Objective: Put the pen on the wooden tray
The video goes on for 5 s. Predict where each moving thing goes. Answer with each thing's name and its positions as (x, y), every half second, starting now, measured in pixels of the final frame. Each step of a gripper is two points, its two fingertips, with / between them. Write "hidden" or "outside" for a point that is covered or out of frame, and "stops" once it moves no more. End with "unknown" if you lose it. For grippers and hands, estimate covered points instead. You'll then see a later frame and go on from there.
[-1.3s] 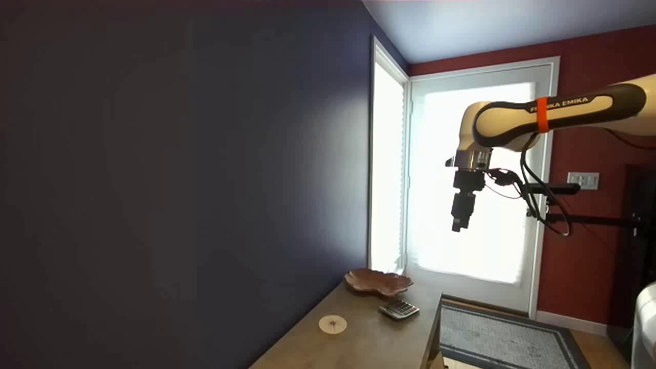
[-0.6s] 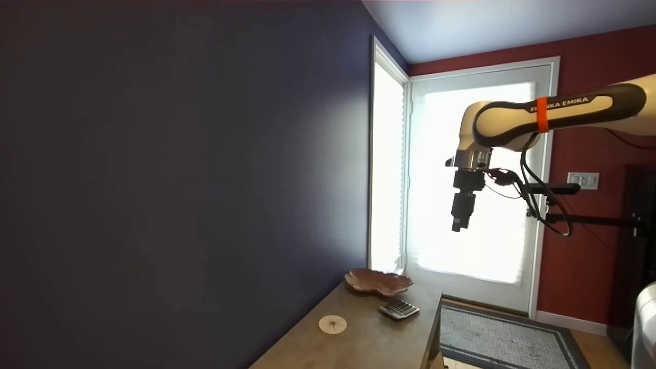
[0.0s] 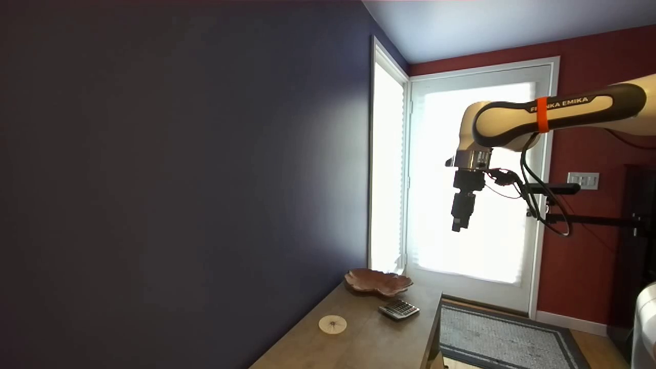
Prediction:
gripper: (464, 228)/(456, 231) (456, 236)/(447, 239) (439, 280)/(424, 290) (437, 323)/(415, 337) (437, 336)/(415, 353) (437, 337)/(415, 353) (435, 368)/outside outside outside outside outside

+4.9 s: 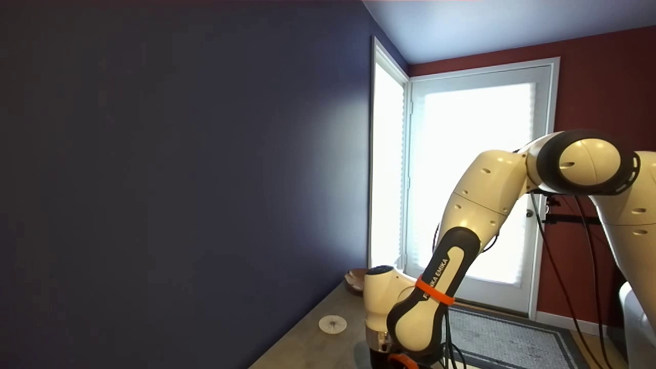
black pen: hidden hidden hidden (377, 316) (376, 317) (373, 295) (380, 278) (384, 277) (387, 278) (392, 283) (385, 288)
gripper: outside outside outside (374, 324)/(370, 325) (374, 313)/(371, 315) (372, 296)/(369, 297) (381, 273)/(378, 273) (388, 271)/(385, 270) (389, 273)/(386, 272) (393, 281)/(391, 281) (388, 285)/(383, 286)

